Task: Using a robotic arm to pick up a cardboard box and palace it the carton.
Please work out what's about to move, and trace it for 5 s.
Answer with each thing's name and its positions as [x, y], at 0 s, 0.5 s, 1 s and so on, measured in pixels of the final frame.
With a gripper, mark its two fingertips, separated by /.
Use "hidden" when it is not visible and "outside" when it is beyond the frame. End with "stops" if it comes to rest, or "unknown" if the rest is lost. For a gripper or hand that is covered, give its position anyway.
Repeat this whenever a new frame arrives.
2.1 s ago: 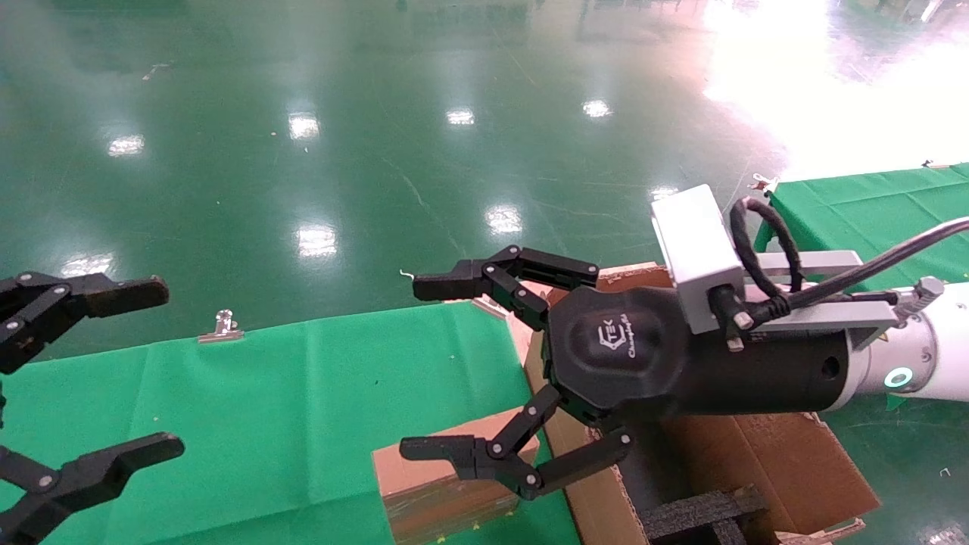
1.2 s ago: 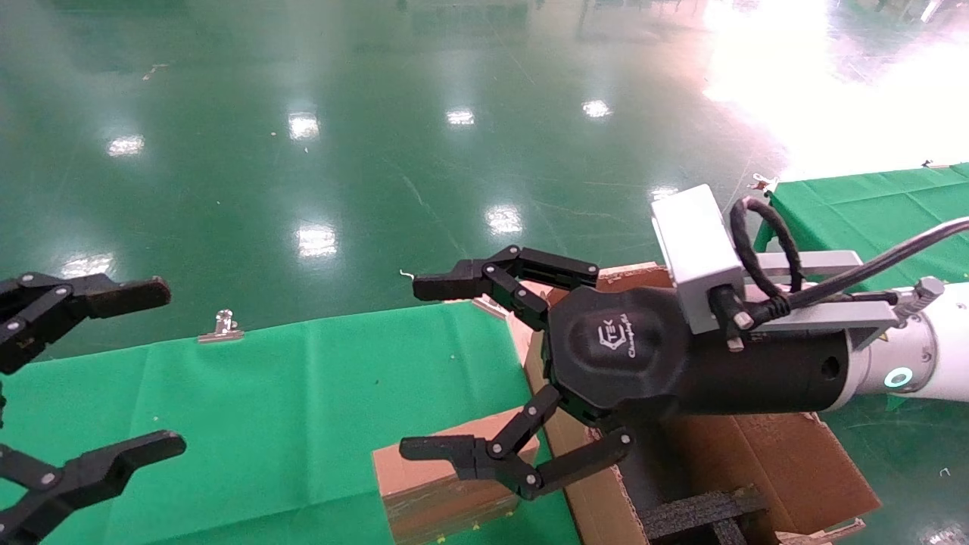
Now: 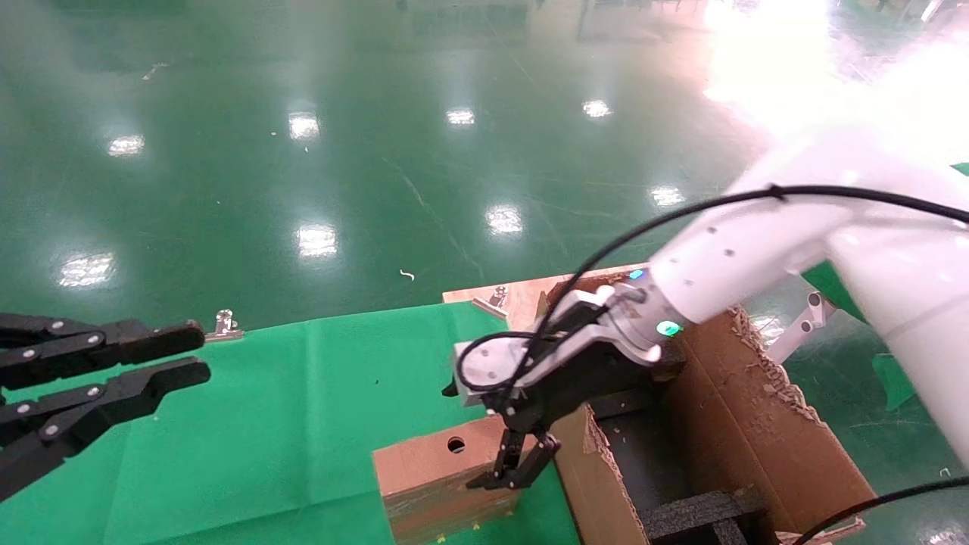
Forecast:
small cardboard box with hole: [456, 477] [456, 477] [456, 477] [455, 470] [453, 461] [465, 365] [512, 244] [656, 265] [744, 324] [721, 335] [727, 361]
robot's left gripper: [81, 403]/[77, 362] [83, 387]/[82, 377] [82, 395]/[79, 368] [73, 427]/[66, 345] [51, 463]/[42, 326] [42, 474]/[33, 321] stops
robot's right gripper: [471, 479]/[452, 406] [487, 473]/[460, 408] [493, 473]/[464, 412] [485, 467]/[463, 421] [475, 448]/[464, 424] [478, 322]/[472, 301] [540, 224]/[535, 202] [701, 263]/[699, 242] [776, 317]/[775, 297] [752, 333]/[755, 316] [758, 357]/[768, 346]

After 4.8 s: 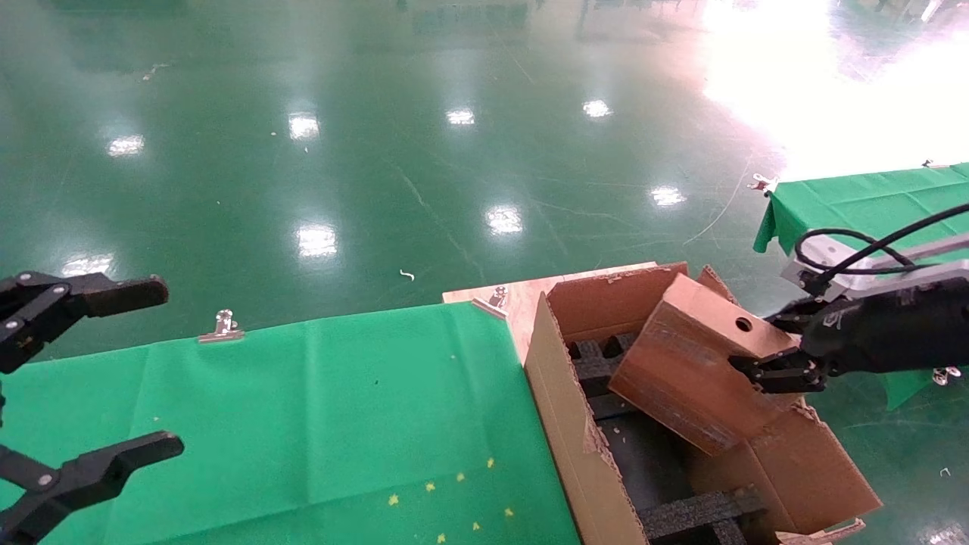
small cardboard box with hole: [706, 365] [760, 356] [761, 354] [752, 368] [748, 383] [736, 388] [729, 396] [722, 403] [716, 414] [712, 423] [708, 427]
robot's right gripper: [747, 354]/[755, 340] [774, 353]/[787, 344] [775, 349]/[789, 343] [767, 360]/[782, 357] [762, 369]/[776, 366] [749, 372]/[761, 369] [743, 380]/[754, 377] [732, 388]/[743, 384] [724, 406]/[735, 403] [715, 421]/[726, 417] [707, 426]/[717, 423]

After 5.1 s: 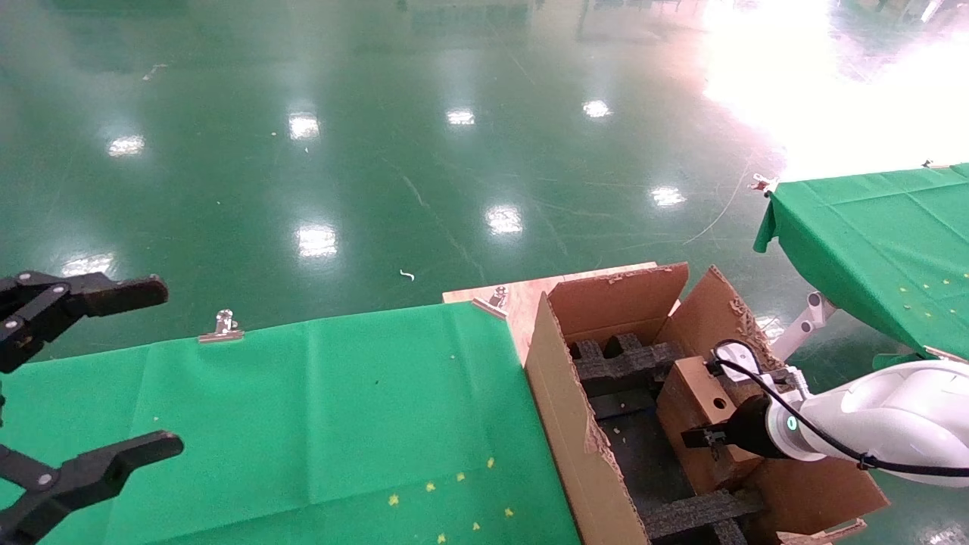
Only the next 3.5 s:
small cardboard box with hole: [707, 427] [707, 428] [692, 438] stops
robot's right gripper: [706, 427]/[716, 424] [706, 425]/[721, 420] [697, 393]/[729, 384] [639, 265]/[686, 258] [611, 240]/[661, 233] [561, 288]/[607, 272] [493, 339]/[532, 307] [430, 383]/[457, 318]

